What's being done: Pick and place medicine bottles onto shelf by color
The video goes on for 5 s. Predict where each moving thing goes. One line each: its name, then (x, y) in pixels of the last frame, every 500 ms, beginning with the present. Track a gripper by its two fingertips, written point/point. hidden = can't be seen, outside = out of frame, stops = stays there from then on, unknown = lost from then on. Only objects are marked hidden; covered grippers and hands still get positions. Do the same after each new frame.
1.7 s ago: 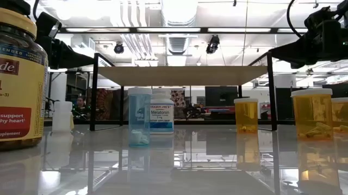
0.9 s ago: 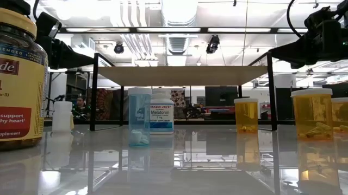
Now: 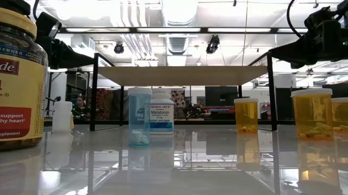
yellow-labelled fish oil bottle: (11, 81) (11, 81) (11, 81) (11, 81) (11, 81) (11, 81) (11, 81) (11, 81) (11, 81) (11, 81) (22, 64)
robot's left gripper: (96, 67)/(95, 68) (96, 67)/(95, 68) (96, 66)/(96, 68) (88, 15)/(87, 6) (88, 20)/(86, 8) (108, 2)/outside (100, 5)/outside outside outside (23, 22)/outside (11, 49)/outside
robot's right gripper: (269, 59)/(269, 59) (269, 59)/(269, 59) (269, 57)/(269, 58) (269, 57)/(269, 58) (268, 50)/(268, 51) (268, 28)/(268, 29) (268, 29)/(268, 29) (272, 31)/(271, 31) (276, 31)/(275, 32) (276, 34)/(275, 35) (276, 36)/(275, 36)

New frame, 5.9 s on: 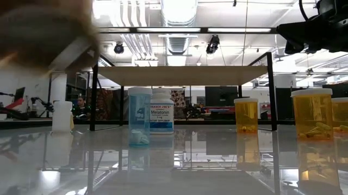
yellow-labelled fish oil bottle: (46, 24) (164, 5) (157, 23) (151, 43) (146, 50) (145, 50) (144, 50) (144, 50) (144, 51) stops
robot's left gripper: outside outside (148, 14)/(150, 4) (145, 27)/(147, 24) (140, 39)/(143, 35) (139, 39)/(144, 35) (142, 31)/(145, 26) (150, 11)/(149, 3) (141, 54)/(141, 54) (143, 35)/(143, 35) (153, 27)/(153, 27)
robot's right gripper: (276, 36)/(275, 37) (276, 40)/(275, 40) (272, 43)/(271, 44) (272, 44)/(271, 45) (272, 44)/(271, 45) (272, 44)/(271, 45) (272, 44)/(271, 45) (272, 44)/(271, 45) (272, 45)/(271, 45) (272, 48)/(272, 49) (272, 48)/(272, 49)

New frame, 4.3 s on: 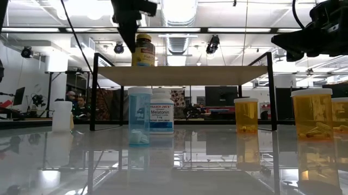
yellow-labelled fish oil bottle: (143, 53) (143, 53) (143, 53) (142, 54) (141, 54) (140, 54) (136, 54) stops
robot's left gripper: (133, 51)/(133, 51) (156, 12)/(157, 12) (150, 31)/(150, 31) (144, 31)/(144, 31) (138, 32)/(138, 32) (142, 34)/(142, 34) (138, 35)/(138, 35) (150, 7)/(150, 7) outside outside outside
robot's right gripper: (272, 47)/(271, 47) (272, 48)/(272, 49) (272, 48)/(272, 49) (272, 48)/(272, 49) (272, 48)/(272, 49) (273, 49)/(272, 50) (273, 49)/(272, 50) (272, 42)/(271, 43) (278, 6)/(276, 8) outside outside

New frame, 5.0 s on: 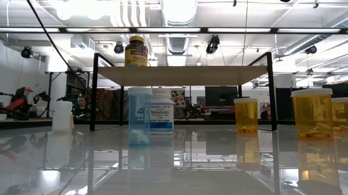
amber pill bottle with white cap: (313, 114) (313, 114) (313, 114) (313, 114) (313, 114) (313, 114) (313, 114) (313, 114) (317, 104) (323, 93) (286, 41)
robot's right gripper: outside outside outside outside (325, 22)/(320, 25) (346, 58)/(310, 68) (327, 87)/(297, 85) (326, 97)/(297, 93) (326, 102)/(300, 97) (328, 96)/(308, 95) outside/(283, 16)

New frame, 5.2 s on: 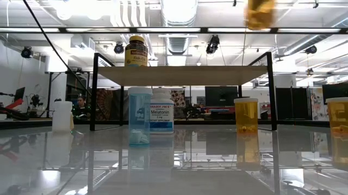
amber pill bottle with white cap: (260, 9) (212, 34) (198, 57) (197, 63) (197, 65) stops
white melatonin bottle: (161, 111) (161, 111) (161, 111) (161, 111) (161, 111) (161, 111) (161, 111) (161, 111) (161, 111) (170, 111) (173, 111)
robot's left gripper: outside outside outside outside outside outside (135, 39)/(133, 25) (140, 89)/(146, 89) (145, 101)/(154, 103) (155, 109)/(164, 111) (163, 109)/(173, 114)
robot's right gripper: outside/(249, 8) (204, 31)/(208, 36) (198, 56)/(202, 59) (197, 61)/(202, 64) (200, 38)/(204, 43) outside outside outside outside outside outside

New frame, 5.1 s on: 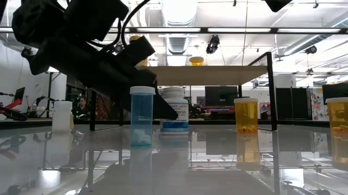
white melatonin bottle: (174, 111) (177, 110) (185, 73) (190, 53) (194, 42) (198, 34) (194, 31) (174, 18) (167, 49) (166, 56) (166, 56)
robot's left gripper: (165, 110)/(174, 114) (167, 113)/(172, 115) (173, 78)/(178, 77) (177, 60)/(182, 57) (186, 41)/(191, 36) (185, 42)/(190, 37) (172, 25)/(176, 17) outside outside outside outside
robot's right gripper: outside outside (234, 3)/(225, 15) outside/(195, 15) (193, 8)/(193, 25) (193, 11)/(192, 21) (193, 7)/(192, 17) (171, 1)/(172, 10) (169, 34)/(171, 39) (168, 46)/(171, 51) (176, 36)/(179, 45)

